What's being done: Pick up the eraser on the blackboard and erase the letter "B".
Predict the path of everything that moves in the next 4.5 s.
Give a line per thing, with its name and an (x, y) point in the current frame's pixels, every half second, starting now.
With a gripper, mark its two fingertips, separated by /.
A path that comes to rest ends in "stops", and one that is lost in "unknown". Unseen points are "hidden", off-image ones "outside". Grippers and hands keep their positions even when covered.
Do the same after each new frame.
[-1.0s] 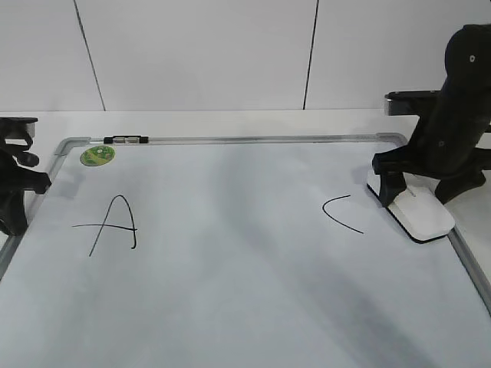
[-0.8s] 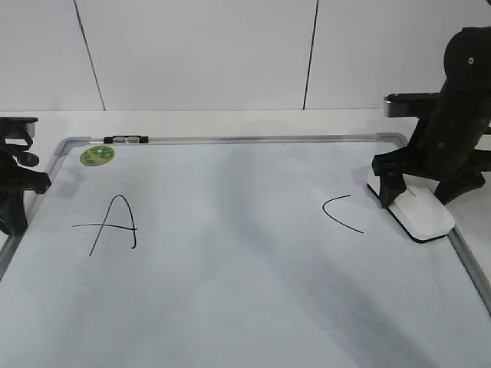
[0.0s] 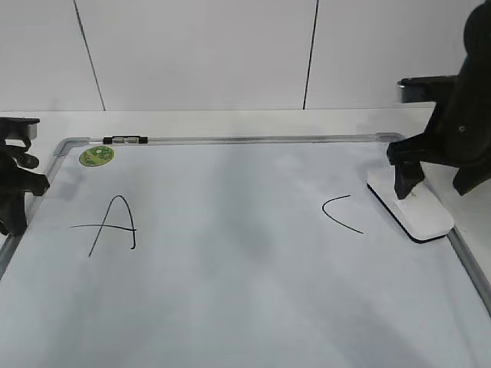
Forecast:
robot's left gripper: (57, 209)/(62, 210) (42, 178)/(61, 181) (18, 139)/(40, 142) outside outside stops
robot's right gripper: (400, 197)/(457, 192) (423, 167)/(485, 161) (463, 145)/outside outside outside stops

